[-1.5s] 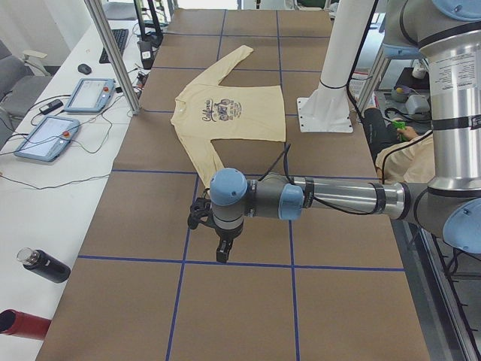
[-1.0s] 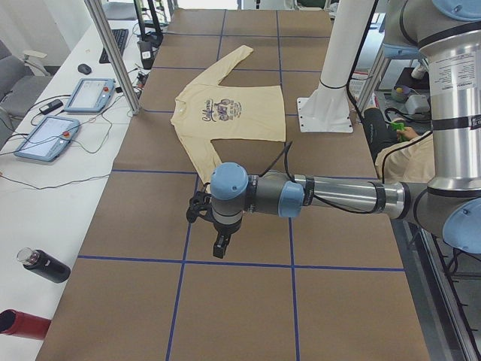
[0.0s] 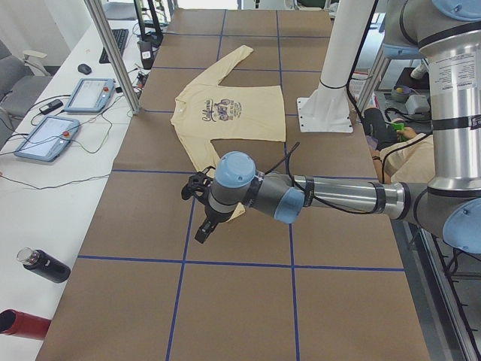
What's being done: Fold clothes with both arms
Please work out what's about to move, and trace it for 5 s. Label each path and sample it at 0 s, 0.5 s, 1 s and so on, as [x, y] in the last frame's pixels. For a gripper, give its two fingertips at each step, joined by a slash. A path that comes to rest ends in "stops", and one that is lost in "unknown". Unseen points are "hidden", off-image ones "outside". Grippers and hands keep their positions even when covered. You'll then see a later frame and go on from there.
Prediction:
robot's left gripper: [203, 239]/[220, 218] [178, 212]/[194, 191] [165, 192]/[182, 172] [165, 192]/[183, 173] [166, 192]/[184, 173] [166, 192]/[184, 173] [167, 193]/[184, 174] [168, 195]/[186, 176] stops
robot's right gripper: [256, 10]/[255, 4] [249, 6]/outside [245, 4]/outside [244, 10]/[241, 4] [242, 28]/[242, 22] [242, 45]/[242, 39] [243, 50]/[243, 45] [242, 51]/[243, 47] stops

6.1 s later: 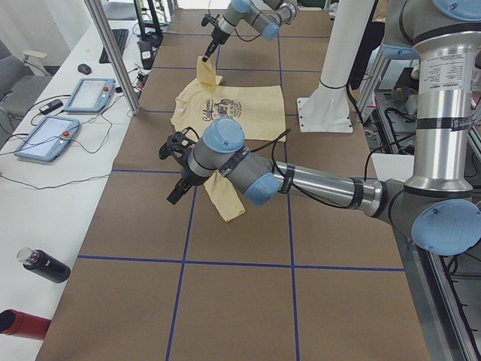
robot's left gripper: [172, 200]/[189, 180] [173, 201]/[190, 181] [173, 202]/[190, 181] [173, 201]/[191, 181] [183, 189]/[202, 173] [199, 197]/[214, 182] [208, 215]/[221, 199] [216, 220]/[227, 206] [220, 219]/[227, 209] [222, 221]/[227, 212] [224, 220]/[228, 215]
robot's right gripper: [202, 64]/[202, 64] [193, 93]/[193, 93] [195, 110]/[196, 109] [194, 108]/[202, 99] [194, 78]/[201, 68] [217, 44]/[218, 35] [232, 28]/[230, 20] [239, 19]/[237, 12] stops

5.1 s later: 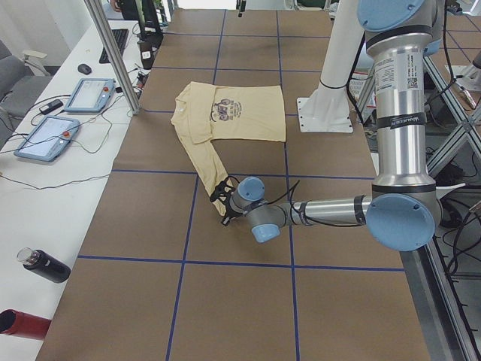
yellow long-sleeve shirt: [224, 125] [224, 124] [224, 122] [224, 117] [226, 114] stops
robot's left gripper: [225, 220]/[228, 215] [228, 207]/[228, 207] [219, 165]/[219, 165] [208, 108]/[208, 108] [202, 74]/[202, 73] [204, 73]/[204, 70] [207, 78]/[209, 67] [217, 108]/[223, 94] [237, 129]/[244, 115] [262, 142]/[265, 127] [275, 142]/[276, 131]
robot's right gripper: [239, 19]/[237, 12] [239, 19]/[236, 11] [239, 19]/[236, 11] [239, 19]/[236, 12] [238, 19]/[236, 12] [238, 20]/[236, 12] [234, 21]/[234, 15] [241, 39]/[242, 33] [260, 64]/[261, 57] [267, 70]/[268, 62] [267, 72]/[268, 64]

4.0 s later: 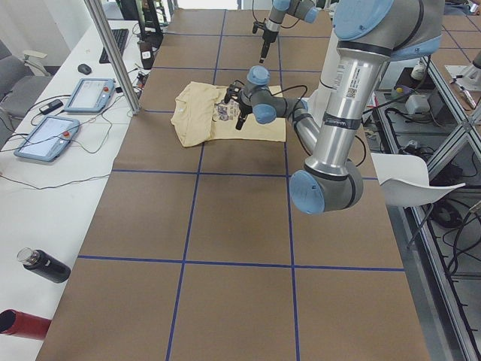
robot's left gripper: [238, 129]/[244, 115] [262, 142]/[265, 127] [275, 142]/[276, 131] [283, 142]/[283, 134] [284, 142]/[285, 135] [284, 139]/[284, 139] [283, 136]/[283, 136] stops
robot's right gripper: [260, 64]/[261, 57] [267, 70]/[268, 62] [267, 72]/[268, 64] [267, 72]/[268, 64] [267, 72]/[268, 64] [268, 73]/[269, 65] [270, 82]/[272, 74] [278, 87]/[279, 81] [280, 90]/[280, 85] stops

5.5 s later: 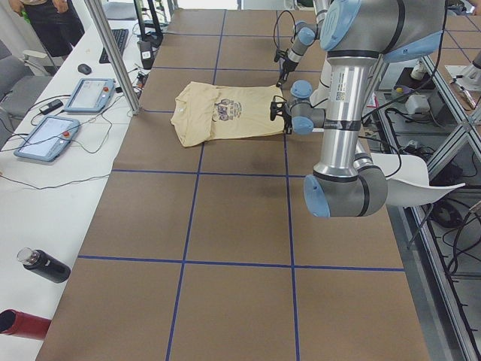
yellow long-sleeve shirt: [226, 112] [236, 108] [240, 113] [242, 118] [238, 119] [234, 121] [233, 121] [233, 121] [233, 121] [233, 121] [228, 123]
robot's left gripper: [285, 130]/[285, 130] [299, 104]/[299, 103] [305, 99]/[305, 99] [273, 111]/[273, 111] [241, 113]/[241, 113] [216, 129]/[216, 128] [210, 135]/[215, 124] [231, 144]/[236, 129] [254, 146]/[257, 131] [256, 143]/[257, 135] [256, 138]/[256, 138]
robot's right gripper: [276, 86]/[276, 86] [283, 68]/[283, 68] [288, 58]/[288, 58] [254, 73]/[254, 72] [231, 70]/[231, 70] [219, 79]/[219, 79] [214, 78]/[218, 73] [217, 73]/[222, 66] stops

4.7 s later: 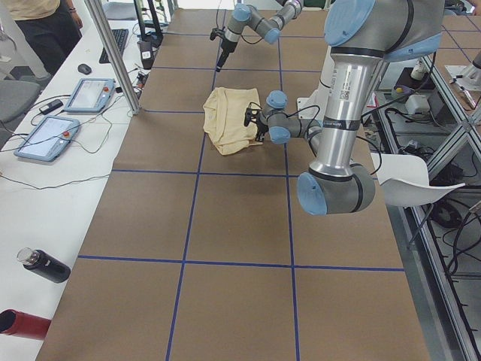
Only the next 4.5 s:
yellow long-sleeve shirt: [233, 121] [224, 125] [215, 128] [206, 131] [199, 134] [196, 135] stops
robot's left gripper: [256, 141]/[257, 136] [252, 139]/[252, 139] [214, 150]/[214, 150] [168, 141]/[168, 141] [146, 142]/[151, 137] [156, 152]/[168, 140] [189, 161]/[198, 146] [217, 156]/[221, 141] [227, 154]/[229, 143] [229, 157]/[231, 146]
robot's right gripper: [218, 73]/[222, 66] [218, 73]/[222, 66] [218, 74]/[222, 66] [219, 74]/[223, 67] [219, 75]/[223, 68] [221, 86]/[228, 80] [224, 104]/[232, 97] [230, 114]/[236, 109] stops

